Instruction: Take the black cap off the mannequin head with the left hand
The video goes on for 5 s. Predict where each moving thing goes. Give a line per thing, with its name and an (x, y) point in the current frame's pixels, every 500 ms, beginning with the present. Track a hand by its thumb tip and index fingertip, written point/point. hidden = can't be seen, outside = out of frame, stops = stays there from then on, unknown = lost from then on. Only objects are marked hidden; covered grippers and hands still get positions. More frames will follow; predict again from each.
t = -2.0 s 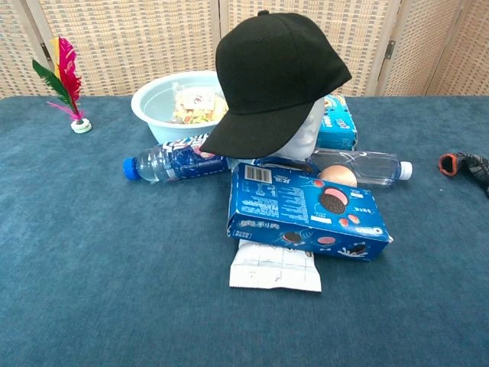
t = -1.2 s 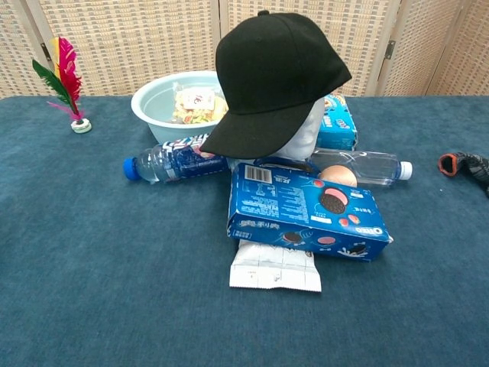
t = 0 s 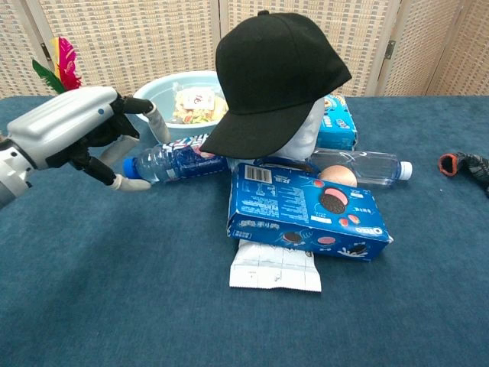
black baseball cap: (274, 84) (274, 84) (274, 84) (274, 84) (274, 84) (274, 84) (275, 83) (277, 78) (276, 70) (276, 64) (280, 60)
left robot hand: (150, 185)/(167, 141) (173, 182)/(186, 136) (183, 174)/(187, 134) (193, 169)/(194, 129) (205, 165)/(202, 126) (220, 160)/(216, 123) (233, 158)/(226, 121) (238, 151)/(230, 111) (223, 134)/(215, 94) (211, 117)/(205, 86) (211, 100)/(207, 81)

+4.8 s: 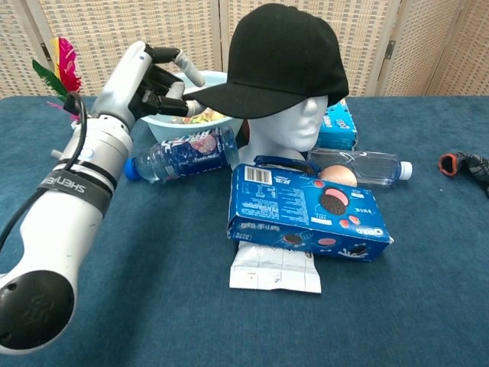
black baseball cap: (277, 61) (285, 58) (286, 61) (289, 47) (285, 38) (276, 34) (248, 26) (170, 17) (78, 42) (52, 103) (70, 125)
left robot hand: (206, 105)/(202, 84) (218, 92)/(213, 76) (219, 98)/(219, 81) (229, 73)/(219, 63) (250, 29)/(239, 16) (257, 4)/(244, 1) outside outside outside (27, 54)/(19, 40) (50, 115)/(51, 101)

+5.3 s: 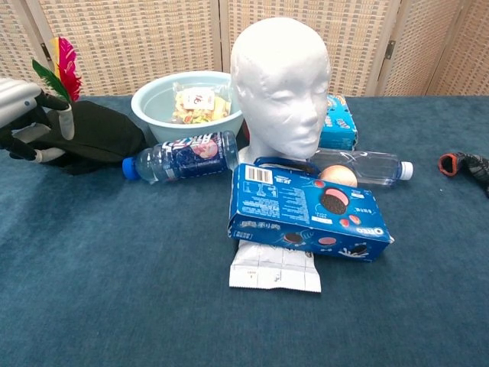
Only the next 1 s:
black baseball cap: (80, 138) (81, 161) (80, 162)
left robot hand: (64, 151)/(70, 138) (24, 187)/(64, 115) outside

